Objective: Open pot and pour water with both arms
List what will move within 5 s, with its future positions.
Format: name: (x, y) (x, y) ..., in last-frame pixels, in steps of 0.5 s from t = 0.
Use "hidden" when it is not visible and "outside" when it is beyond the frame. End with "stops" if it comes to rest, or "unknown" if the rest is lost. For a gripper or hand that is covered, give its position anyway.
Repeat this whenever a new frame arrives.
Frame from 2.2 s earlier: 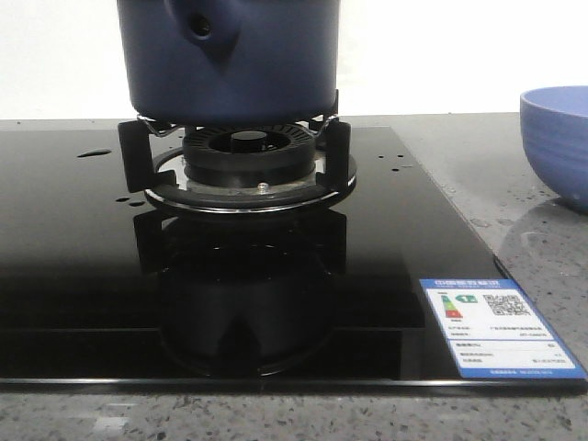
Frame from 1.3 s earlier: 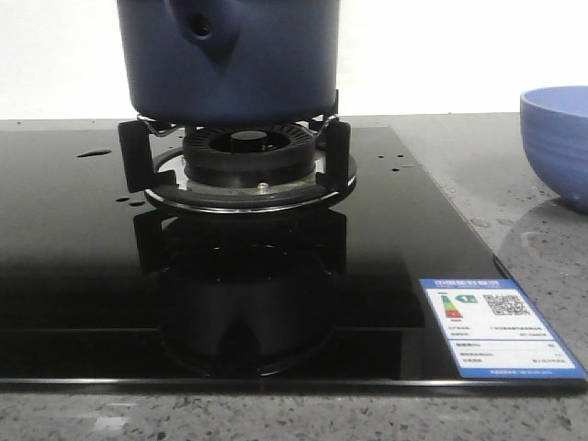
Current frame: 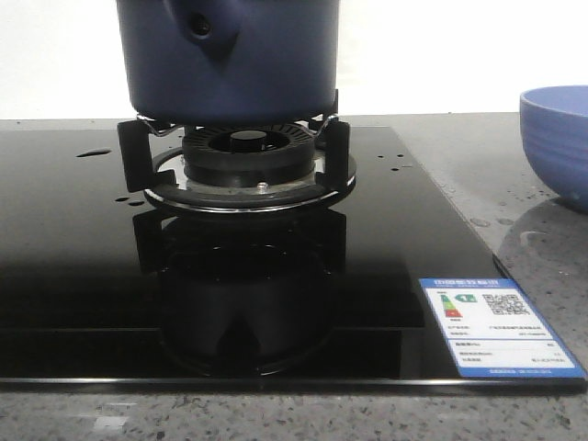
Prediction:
dark blue pot: (230, 61) (230, 61) (230, 61) (230, 61) (236, 60) (246, 60) stops
light blue bowl: (558, 143) (558, 143) (558, 143) (558, 143) (558, 143) (558, 143) (558, 143) (558, 143) (558, 143) (553, 136) (535, 41)

